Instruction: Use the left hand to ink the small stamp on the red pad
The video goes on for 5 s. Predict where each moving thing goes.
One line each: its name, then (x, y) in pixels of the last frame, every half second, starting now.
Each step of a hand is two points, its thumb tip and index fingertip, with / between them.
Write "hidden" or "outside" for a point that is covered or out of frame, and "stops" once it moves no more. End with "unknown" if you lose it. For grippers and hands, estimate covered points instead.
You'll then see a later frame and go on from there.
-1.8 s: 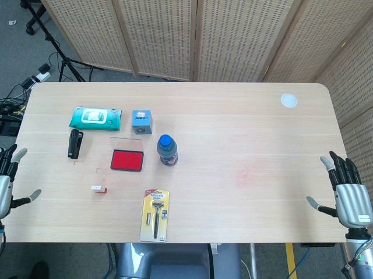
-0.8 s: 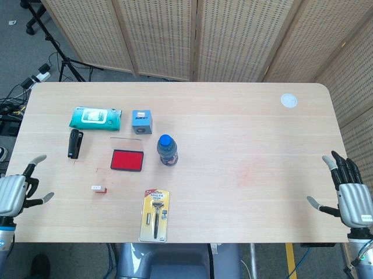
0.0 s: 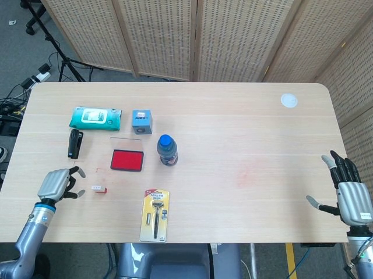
small white and red stamp: (99, 189) (99, 189) (99, 189) (99, 189) (98, 185) (97, 167) (109, 158) (116, 157) (121, 161) (123, 162) (124, 162)
left robot hand: (84, 191)/(85, 177) (92, 192)/(93, 180) (94, 192)/(95, 183) (95, 191)/(96, 185) (94, 187)/(95, 182) (93, 170)/(92, 164) (104, 161)/(105, 155) (112, 161)/(113, 154) (117, 164)/(118, 157) (120, 164)/(121, 158) (121, 164)/(122, 158)

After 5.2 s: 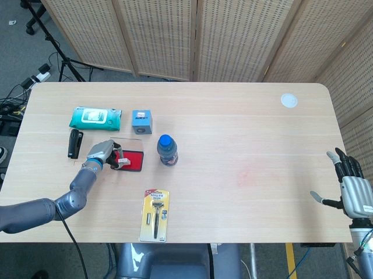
small white and red stamp: (124, 162) (124, 162) (120, 160) (109, 165) (87, 173) (84, 176) stops
left robot hand: (121, 164)/(122, 158) (121, 164)/(121, 158) (118, 163)/(118, 156) (104, 168)/(105, 161) (82, 175)/(82, 169) (79, 178)/(80, 171) stops

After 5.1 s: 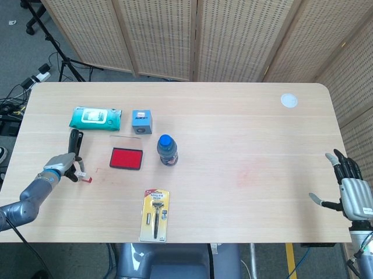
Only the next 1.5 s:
left robot hand: (80, 178)/(83, 171) (78, 179)/(81, 171) (72, 174)/(71, 154) (64, 169)/(59, 130)

